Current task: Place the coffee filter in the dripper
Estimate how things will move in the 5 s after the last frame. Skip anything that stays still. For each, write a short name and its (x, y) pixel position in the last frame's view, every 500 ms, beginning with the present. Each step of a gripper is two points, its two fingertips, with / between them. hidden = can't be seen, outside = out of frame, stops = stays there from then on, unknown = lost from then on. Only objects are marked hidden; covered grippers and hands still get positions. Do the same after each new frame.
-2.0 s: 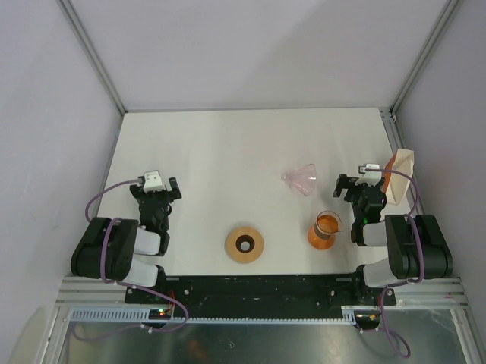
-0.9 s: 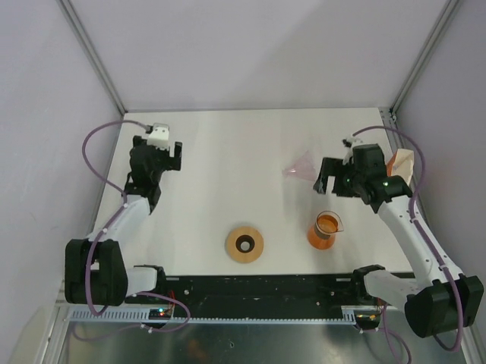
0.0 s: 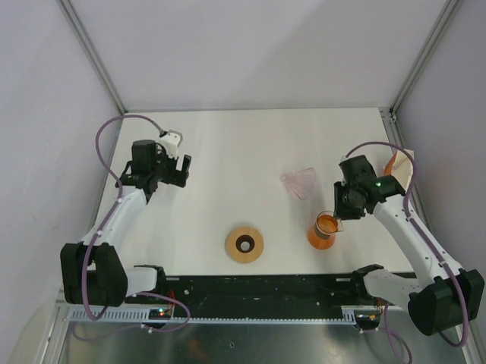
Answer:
orange glass carafe: (323, 231) (313, 226) (278, 201) (254, 188) (246, 188) stops
wooden ring holder: (245, 244) (245, 244) (245, 244) (245, 244) (245, 244) (245, 244) (245, 244) (245, 244) (245, 244) (248, 246) (242, 197)
pink transparent cone dripper: (299, 182) (299, 183) (299, 182) (299, 175) (299, 173) (299, 178) (299, 182) (299, 182) (302, 174) (302, 170) hidden
robot's right gripper: (335, 217)/(341, 217) (329, 217)/(329, 217) (301, 194)/(301, 194) (255, 168)/(255, 168) (249, 171)/(249, 171) (242, 174)/(246, 161) (242, 164)/(260, 141) (244, 228)/(261, 210) (249, 243)/(263, 229) (252, 240)/(259, 234) (248, 197)/(255, 189)

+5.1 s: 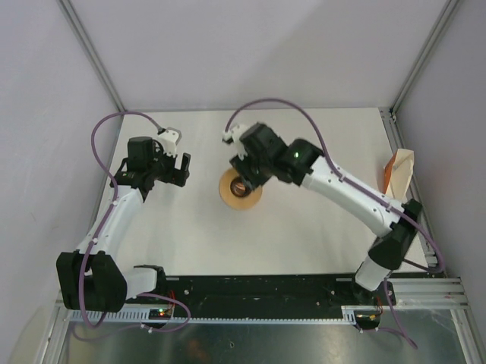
wooden ring holder: (241, 188) (243, 172) (245, 175) stops
pink transparent cone dripper: hidden (298, 183) (297, 186) (298, 182) (300, 176) (302, 170) (303, 177) (298, 183) (293, 181) (287, 172) (293, 165)
robot's right gripper: (247, 182)/(255, 174) (250, 166)/(257, 160) (252, 170)/(259, 164) (251, 171)/(257, 164) (245, 176)/(258, 161) (274, 150)/(296, 138) (311, 159)/(330, 161) (317, 175)/(333, 174) (306, 178)/(309, 176) (300, 175)/(300, 175) (308, 170)/(308, 170)

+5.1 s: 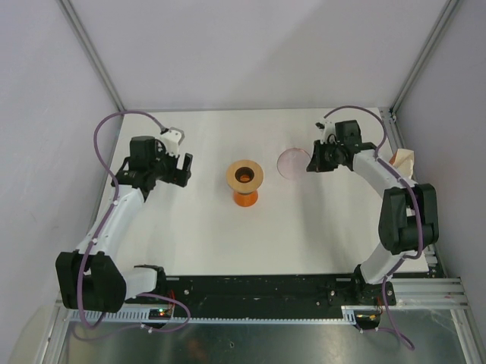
pink transparent cone dripper: (294, 164) (298, 159) (289, 166) (282, 164) (247, 143) (238, 150) (239, 159) stops
robot's left gripper: (168, 165)/(190, 174) (245, 135)/(263, 157) (278, 148)/(285, 158) (278, 152)/(278, 152) (234, 137)/(234, 137) (230, 159)/(230, 159) (230, 162)/(230, 162) (230, 165)/(230, 165) stops
robot's right gripper: (308, 169)/(308, 169) (314, 166)/(314, 166) (304, 173)/(304, 173) (299, 170)/(308, 169) (301, 160)/(316, 153) (274, 144)/(289, 141) (255, 146)/(269, 144) (254, 151)/(261, 150) (253, 154)/(255, 154) stops

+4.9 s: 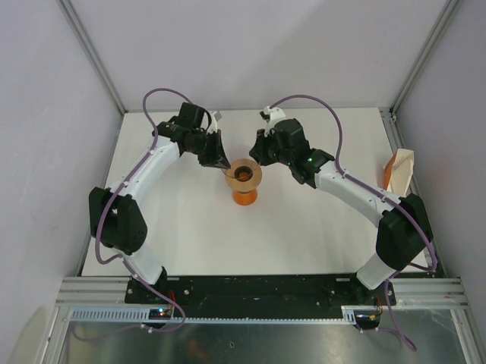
robot's left gripper: (230, 168)/(230, 168) (231, 168)/(231, 168) (231, 168)/(231, 167) (232, 166)/(236, 166) (229, 164)/(234, 164) (225, 160)/(232, 160) (220, 155)/(231, 156) (211, 141)/(229, 144) (197, 141)/(216, 148) (191, 149)/(209, 158) (181, 147)/(200, 154)
robot's right gripper: (251, 154)/(252, 153) (251, 154)/(252, 154) (252, 154)/(253, 154) (255, 157)/(255, 157) (254, 158)/(255, 158) (251, 163)/(256, 160) (247, 164)/(260, 158) (305, 131)/(322, 128) (393, 169)/(403, 174) (404, 173)/(412, 177) (404, 177)/(409, 179)

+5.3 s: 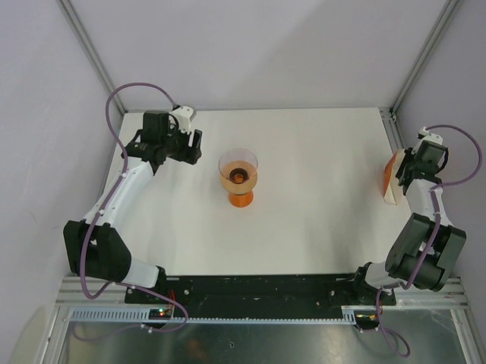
white paper coffee filter: hidden hidden hidden hidden hidden (393, 155) (337, 130) (293, 119) (278, 116) (274, 117) (269, 117)
robot's left gripper: (181, 147)/(200, 154) (182, 148)/(201, 154) (182, 148)/(201, 155) (183, 148)/(201, 155) (184, 148)/(202, 155) (182, 144)/(200, 152) (201, 119)/(220, 132) (246, 113)/(266, 139) (257, 112)/(275, 139) (256, 114)/(265, 126) (257, 121)/(257, 121)
robot's right gripper: (404, 171)/(408, 173) (404, 172)/(408, 173) (405, 172)/(407, 173) (405, 172)/(405, 172) (408, 162)/(408, 162) (405, 145)/(405, 145) (336, 124)/(336, 124) (299, 111)/(299, 111) (286, 112)/(286, 112) (281, 114)/(281, 114) (271, 115)/(275, 118)

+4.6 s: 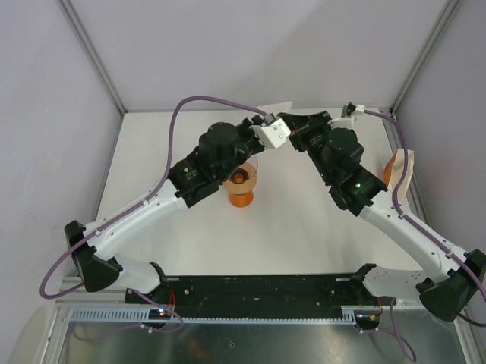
white paper coffee filter: (273, 118) (267, 117) (266, 120) (266, 122) (267, 123) (267, 128) (259, 135) (245, 143) (235, 155) (235, 160) (236, 165)
robot's left gripper: (258, 119)/(262, 124) (254, 120)/(254, 120) (251, 122)/(251, 122) (253, 127)/(253, 127) (254, 127)/(254, 127) (254, 128)/(254, 128) (244, 126)/(245, 127) (220, 131)/(238, 146) (215, 142)/(225, 150) (228, 156)/(229, 157) (226, 156)/(226, 156)
robot's right gripper: (280, 114)/(280, 114) (262, 124)/(269, 127) (260, 135)/(274, 138) (268, 122)/(277, 125) (263, 122)/(271, 125) (269, 123)/(270, 123) (270, 129)/(270, 129) (253, 135)/(253, 135) (242, 149)/(242, 149) (244, 153)/(244, 153) (243, 161)/(250, 159)

